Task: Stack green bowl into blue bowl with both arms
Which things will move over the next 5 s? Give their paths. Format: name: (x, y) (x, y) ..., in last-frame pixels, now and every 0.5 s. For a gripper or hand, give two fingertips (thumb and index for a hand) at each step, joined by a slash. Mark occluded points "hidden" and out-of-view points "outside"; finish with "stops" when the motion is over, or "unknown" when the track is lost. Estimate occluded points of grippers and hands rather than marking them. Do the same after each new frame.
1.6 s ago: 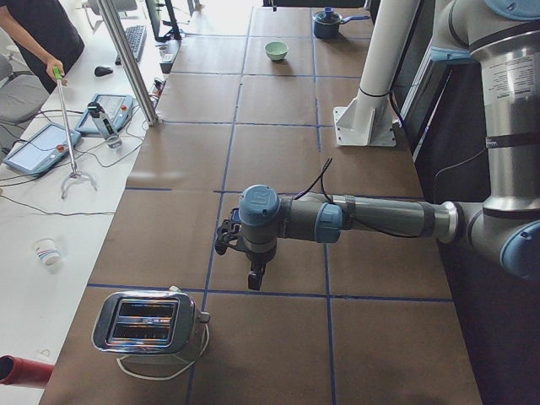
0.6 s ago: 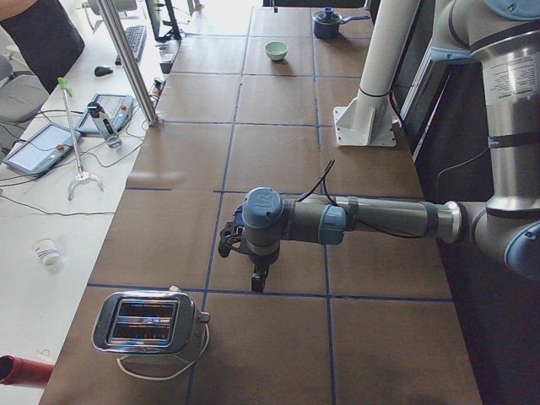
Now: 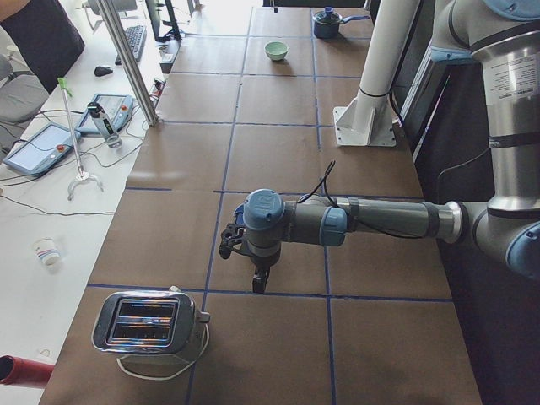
blue bowl: (251, 218) hidden hidden hidden hidden hidden hidden hidden (267, 118) stops
left gripper: (258, 294)/(260, 289) (256, 282)/(258, 277) (254, 271)/(255, 265) (251, 261)/(253, 254) (247, 253)/(249, 246) (246, 237)/(247, 232) (244, 222)/(246, 218) (257, 170)/(257, 167) (268, 128)/(268, 124) stops
hand on the left: outside outside outside outside outside outside (84, 53)/(89, 57) (87, 53)/(92, 58) (85, 53)/(89, 59) (65, 58)/(67, 65) (70, 64)/(73, 70)
hand on the right: outside outside outside outside outside outside (59, 28)/(64, 33) outside outside (47, 43)/(52, 48) outside

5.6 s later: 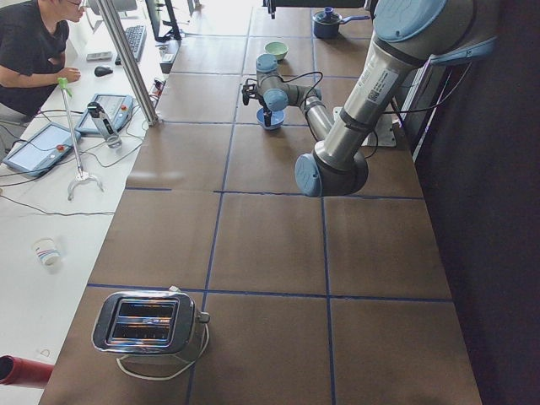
green bowl: (276, 51) (276, 51) (275, 51) (273, 53) (270, 55) (263, 63) (262, 83) (267, 99) (268, 105) (270, 112) (270, 114)
left gripper: (267, 126)/(267, 121) (263, 129)/(264, 125) (261, 132)/(261, 128) (263, 135)/(263, 131) (265, 138)/(265, 134) (269, 149)/(269, 144) (272, 164)/(272, 160) stops
right gripper: (273, 19)/(273, 17) (273, 33)/(273, 30) (273, 43)/(273, 40) (271, 47)/(271, 43) (269, 50)/(269, 47) (264, 60)/(264, 56) (264, 79)/(264, 75) (270, 92)/(270, 89) (271, 98)/(272, 95) (273, 104)/(273, 101) (273, 105)/(273, 102)
hand on the left: (77, 71)/(80, 77) (76, 62)/(81, 67) (78, 55)/(85, 60) (87, 55)/(95, 59) (96, 55)/(105, 58) (93, 51)/(103, 53) (51, 33)/(59, 30) (12, 17)/(17, 8) stops
hand on the right: outside outside (76, 52)/(81, 56) (82, 51)/(88, 54) (88, 50)/(95, 53) (87, 46)/(95, 47) (75, 46)/(84, 46) (68, 51)/(77, 53) outside outside outside

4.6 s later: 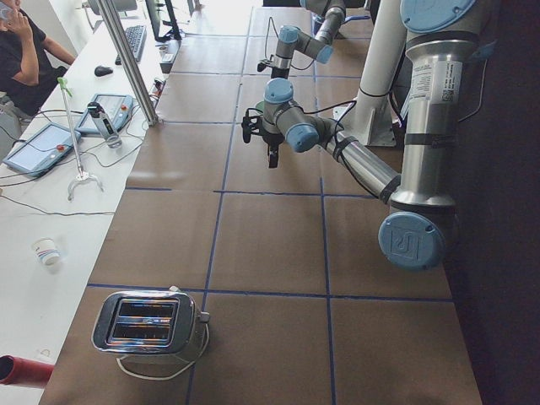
left gripper: (273, 168)/(273, 164) (273, 167)/(274, 163) (271, 176)/(272, 171) (268, 193)/(269, 188) (264, 210)/(266, 205) (260, 233)/(261, 229) (254, 260)/(256, 255) (249, 287)/(251, 282) (244, 292)/(246, 287) (238, 292)/(241, 287) (235, 292)/(239, 287)
right gripper: (273, 105)/(273, 102) (273, 105)/(273, 102) (272, 93)/(272, 90) (270, 73)/(271, 69) (268, 52)/(269, 49) (270, 39)/(270, 35) (273, 28)/(273, 26) (276, 18)/(276, 16) (277, 15)/(277, 13) stops

